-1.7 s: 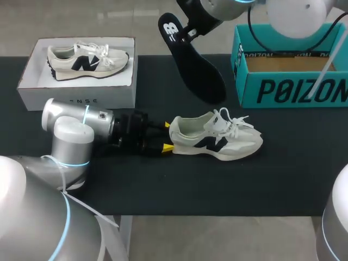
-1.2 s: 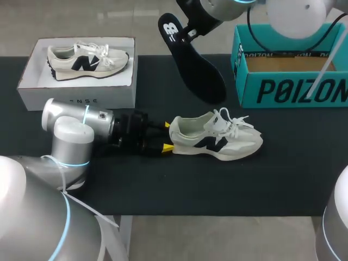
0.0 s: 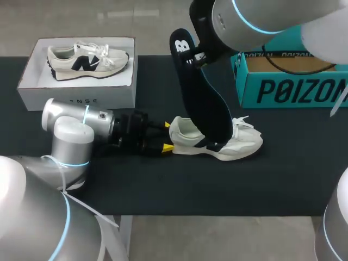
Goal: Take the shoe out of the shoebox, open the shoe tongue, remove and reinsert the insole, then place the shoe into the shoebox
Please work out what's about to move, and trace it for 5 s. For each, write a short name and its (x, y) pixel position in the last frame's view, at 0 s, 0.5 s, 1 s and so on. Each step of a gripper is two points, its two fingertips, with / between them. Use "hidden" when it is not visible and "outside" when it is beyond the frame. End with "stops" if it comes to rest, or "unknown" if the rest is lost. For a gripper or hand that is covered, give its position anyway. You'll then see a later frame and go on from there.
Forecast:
black and blue insole: (201, 90) (219, 84) (235, 81) (235, 81) (231, 81) stops
robot's left gripper: (174, 133)/(173, 147) (174, 133)/(173, 147) (174, 133)/(173, 147) (174, 133)/(173, 147) (174, 133)/(173, 147) (172, 129)/(171, 150) (167, 129)/(165, 149) (165, 124)/(162, 144) (167, 123)/(162, 143) (166, 115)/(160, 136) (167, 111)/(161, 132)
robot's right gripper: (196, 64)/(197, 63) (215, 59)/(215, 58) (237, 54)/(238, 54) (234, 53)/(234, 53) stops

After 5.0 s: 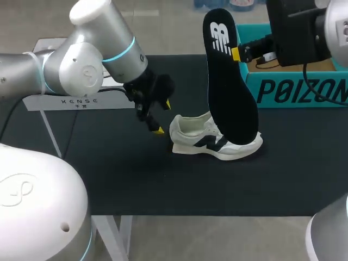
white sneaker: (215, 138) (215, 138) (215, 138) (215, 138) (215, 138) (215, 138) (215, 138) (214, 138) (208, 138) (198, 136) (196, 143)
black and blue insole: (229, 80) (231, 78) (233, 77) stops
robot's left gripper: (167, 111)/(161, 132) (168, 111)/(162, 132) (168, 111)/(162, 132) (182, 100)/(176, 121) (198, 106)/(192, 126) (199, 117)/(194, 134) (197, 126)/(196, 130) (196, 128)/(196, 129) (195, 122)/(195, 123) (192, 113)/(191, 114) (197, 118)/(196, 118)
robot's right gripper: (234, 55)/(234, 55) (239, 49)/(239, 49) stops

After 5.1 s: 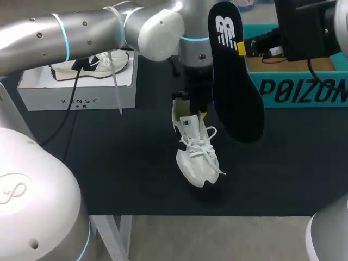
white sneaker: (196, 145) (201, 152) stops
robot's left gripper: (199, 119)/(197, 120) (208, 128)/(206, 128) (208, 135)/(207, 135) (220, 130)/(207, 131) (220, 103)/(195, 113) (200, 94)/(177, 110) (198, 94)/(177, 112) (205, 81)/(184, 99) (188, 96)/(173, 113) (181, 92)/(175, 109) (194, 76)/(190, 94)

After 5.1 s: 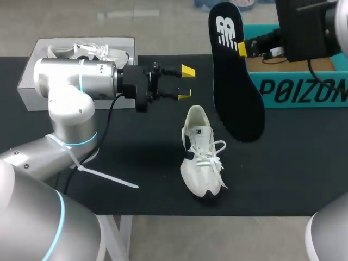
black and blue insole: (235, 76) (235, 76) (241, 82) (248, 89) (244, 96) (228, 95) (215, 91) (207, 90) (205, 91) (205, 90) (202, 92)
robot's left gripper: (195, 75)/(191, 92) (195, 74)/(191, 91) (195, 74)/(191, 91) (195, 74)/(191, 91) (194, 74)/(191, 91) (196, 74)/(193, 91) (200, 78)/(196, 94) (203, 80)/(199, 95) (202, 87)/(200, 93) (200, 90)/(200, 91) (198, 91)/(198, 91)
robot's right gripper: (240, 50)/(240, 50) (240, 50)/(240, 50) (240, 50)/(240, 50) (259, 59)/(259, 59) (253, 71)/(253, 71) (234, 70)/(235, 70) (220, 65)/(220, 65) (211, 64)/(212, 65) (210, 65)/(210, 65) (208, 67)/(208, 67) (206, 68)/(207, 68)

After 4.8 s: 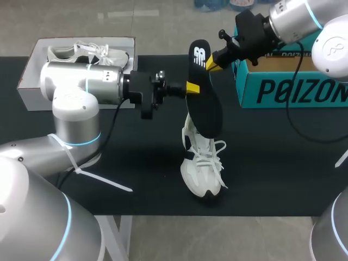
black and blue insole: (203, 91) (201, 94) (198, 95) (196, 94) (194, 93) (194, 93) (194, 92) (194, 92) (194, 89) (195, 85) (195, 80)
robot's left gripper: (199, 91)/(199, 91) (198, 91)/(197, 92) (193, 92)/(192, 93) (190, 91)/(190, 92) (189, 90)/(189, 90) (189, 89)/(188, 89) (189, 89)/(189, 89) (189, 89)/(189, 90) (189, 87)/(189, 88) (187, 84)/(187, 86) (189, 81)/(189, 82)
robot's right gripper: (207, 67)/(207, 67) (206, 66)/(213, 71) (216, 68)/(237, 77) (223, 68)/(248, 69) (217, 74)/(243, 67) (221, 82)/(249, 73) stops

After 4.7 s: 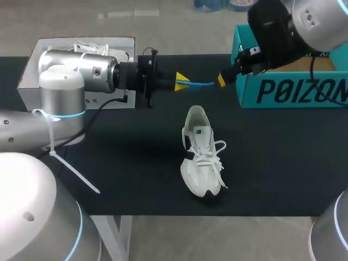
black and blue insole: (195, 84) (194, 78) (194, 72) (192, 66) (190, 63) (190, 64) (191, 65) (191, 67) (191, 71) (191, 75) (191, 78)
robot's left gripper: (189, 83)/(189, 84) (189, 81)/(189, 82) (188, 78)/(188, 79) (187, 70)/(187, 71) (186, 69)/(185, 70) (186, 69)/(186, 70) (186, 69)/(186, 70) (189, 69)/(189, 69) (187, 73)/(187, 72) (190, 77)/(190, 77) (187, 76)/(187, 75)

